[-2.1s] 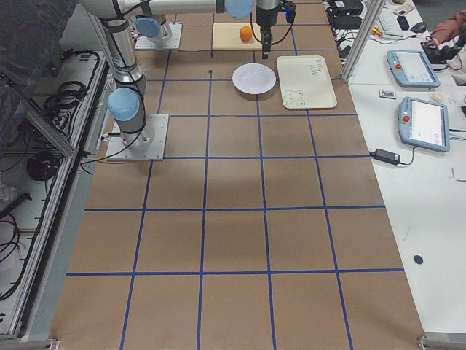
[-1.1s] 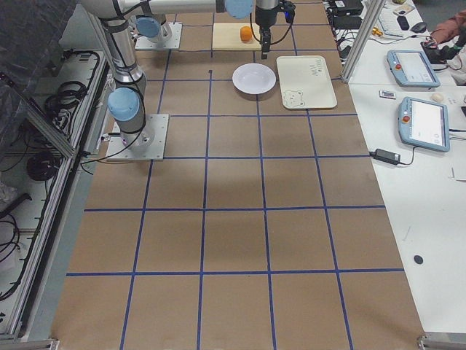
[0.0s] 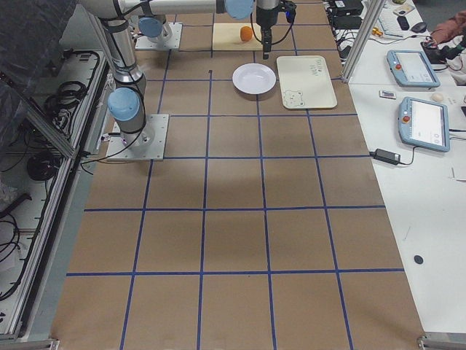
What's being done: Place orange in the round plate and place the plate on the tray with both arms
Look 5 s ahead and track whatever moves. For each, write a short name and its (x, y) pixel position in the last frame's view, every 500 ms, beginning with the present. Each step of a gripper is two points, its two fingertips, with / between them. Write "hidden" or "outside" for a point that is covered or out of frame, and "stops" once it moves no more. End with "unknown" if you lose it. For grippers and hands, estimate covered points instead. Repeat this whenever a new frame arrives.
orange fruit: (246, 34) (247, 34) (247, 34) (249, 35) (254, 43) (256, 60) (255, 73) (255, 77) stops
robot's left gripper: outside/(250, 8) (248, 18)/(249, 27) (243, 28)/(243, 37) (246, 29)/(245, 36) (252, 35)/(253, 42) (253, 60)/(256, 66) (251, 70)/(253, 77) (256, 53)/(259, 61) (254, 15)/(255, 24) outside/(247, 2) outside
robot's right gripper: (264, 46)/(265, 59) (264, 46)/(265, 59) (264, 46)/(265, 60) (264, 47)/(266, 60) (264, 47)/(266, 60) (264, 47)/(265, 60) (264, 47)/(266, 61) (266, 48)/(268, 62) (270, 60)/(270, 77) (262, 71)/(263, 89) (252, 76)/(255, 94)

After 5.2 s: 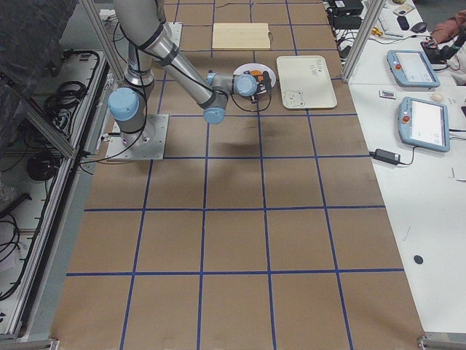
orange fruit: (255, 77) (255, 77) (255, 77) (255, 74) (254, 71) (254, 68) (254, 66) (261, 61) (278, 53) (294, 54) (308, 64)
round white plate: (254, 78) (254, 78) (254, 78) (254, 77) (254, 76) (254, 74) (255, 72) (262, 68) (279, 60) (295, 61) (309, 70)
robot's right gripper: (250, 79)/(254, 96) (249, 79)/(252, 96) (248, 78)/(249, 96) (248, 76)/(247, 94) (248, 76)/(247, 89) (248, 79)/(247, 85) (248, 80)/(248, 83) (250, 75)/(249, 77) (263, 64)/(263, 66) (294, 69)/(294, 71) (302, 78)/(302, 80)

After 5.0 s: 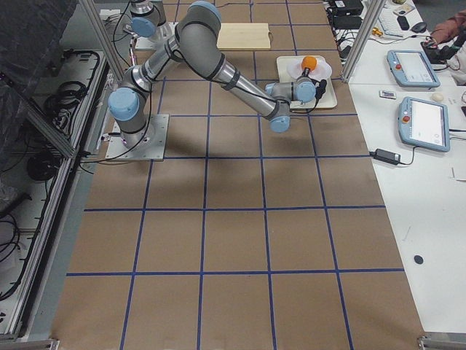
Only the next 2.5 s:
orange fruit: (309, 63) (306, 69) (305, 73) stops
robot's right gripper: (302, 78)/(302, 79) (300, 79)/(298, 84) (306, 78)/(300, 93) (309, 81)/(303, 99) (294, 70)/(290, 87) (272, 51)/(272, 64)

